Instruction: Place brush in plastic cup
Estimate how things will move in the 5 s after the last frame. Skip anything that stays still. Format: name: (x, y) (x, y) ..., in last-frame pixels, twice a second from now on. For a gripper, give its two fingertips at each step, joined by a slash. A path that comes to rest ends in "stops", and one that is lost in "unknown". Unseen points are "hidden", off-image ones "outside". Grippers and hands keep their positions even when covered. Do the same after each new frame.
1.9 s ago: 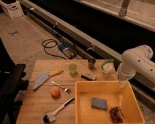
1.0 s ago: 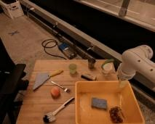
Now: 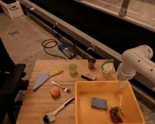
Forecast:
robot's right gripper: (120, 88)/(116, 74) (119, 86)/(115, 71) (105, 81)/(99, 67) (88, 85)/(79, 71) (87, 86)/(77, 73) (83, 87)/(74, 74) (77, 93)/(67, 82) (67, 101)/(56, 91) (66, 102)/(55, 92) (67, 104)/(56, 94) (65, 109)/(55, 100)

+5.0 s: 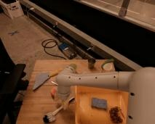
white dish brush with black bristles: (58, 111) (57, 109) (56, 107) (58, 111) (56, 106) (53, 96) (62, 80) (67, 70) (68, 69) (71, 65) (77, 60)
robot's right gripper: (65, 109)/(55, 100) (65, 112)/(55, 103) (61, 109)/(58, 106) (60, 108)/(59, 108) (57, 104)/(56, 103) (55, 93)/(54, 92) (63, 79)/(62, 78) (69, 69)/(69, 68) (69, 69)/(69, 68) (74, 62)/(74, 61) (79, 59)/(79, 58)

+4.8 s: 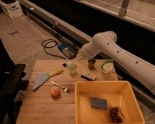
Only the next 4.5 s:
white dish brush with black bristles: (76, 60) (78, 60) (80, 61) (81, 61) (83, 62) (83, 62) (83, 62) (81, 64) (82, 66) (84, 67)
green plastic cup: (73, 69) (73, 69) (73, 69) (73, 69) (73, 69) (73, 69) (73, 69) (73, 70) (73, 69) (74, 63)
robot's right gripper: (79, 59)/(78, 58) (80, 60)/(80, 59) (82, 60)/(82, 59) (82, 60)/(82, 59) (84, 61)/(84, 60) (85, 62)/(85, 61) (84, 63)/(84, 62) (82, 68)/(82, 61) (83, 71)/(82, 58) (83, 69)/(82, 55)

